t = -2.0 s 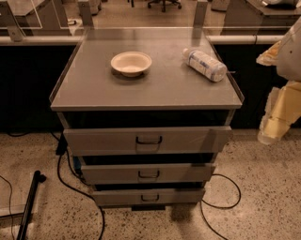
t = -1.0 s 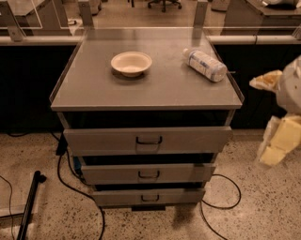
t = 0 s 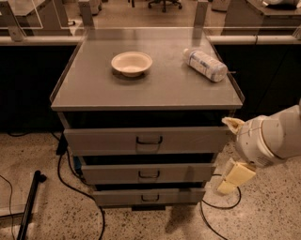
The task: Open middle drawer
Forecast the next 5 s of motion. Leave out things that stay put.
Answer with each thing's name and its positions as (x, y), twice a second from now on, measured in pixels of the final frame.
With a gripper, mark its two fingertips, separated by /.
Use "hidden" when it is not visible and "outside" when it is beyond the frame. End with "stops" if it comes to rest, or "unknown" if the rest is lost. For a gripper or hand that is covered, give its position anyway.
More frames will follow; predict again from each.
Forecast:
robot gripper: (223, 120)/(219, 193) (221, 121)/(218, 196) (211, 128)/(210, 200) (205, 132)/(199, 197) (201, 140)/(191, 198) (198, 144)/(188, 201) (194, 153)/(184, 205) (191, 156)/(181, 204) (186, 157)/(177, 204) (180, 158)/(172, 204) (177, 159)/(169, 203)

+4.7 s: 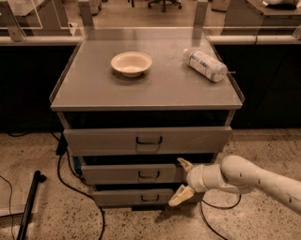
gray drawer with black handle: (148, 173) (148, 173) (148, 173) (148, 174) (148, 176) (148, 179) stops
robot gripper: (178, 159)/(170, 204) (176, 159)/(168, 202) (176, 159)/(167, 202) (174, 160)/(166, 191) (172, 165)/(167, 182) (170, 170)/(168, 178) (169, 174)/(168, 182) (169, 173)/(168, 183) (170, 170)/(167, 187) (171, 167)/(167, 191) (172, 165)/(167, 195)

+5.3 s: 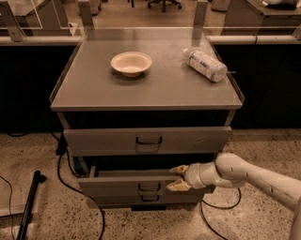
gray drawer with black handle: (148, 181) (147, 188) (147, 193) (147, 196) (147, 196) (147, 196) (147, 196) (147, 196) (147, 196) (147, 198) (147, 201)
robot gripper: (170, 171)/(167, 187) (176, 187)/(175, 194) (178, 198)/(178, 200) (179, 202)/(178, 205) (179, 201)/(178, 205) (187, 186)/(180, 224) (190, 182)/(182, 234) (191, 197)/(184, 238) (189, 198)/(180, 238) (186, 204)/(180, 225) (182, 213)/(181, 222)

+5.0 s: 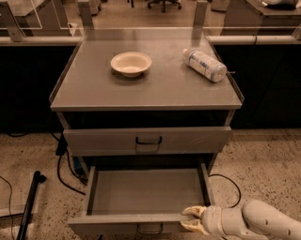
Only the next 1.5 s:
robot gripper: (182, 213)/(181, 222) (182, 213)/(180, 223) (182, 213)/(180, 223) (189, 201)/(183, 236)

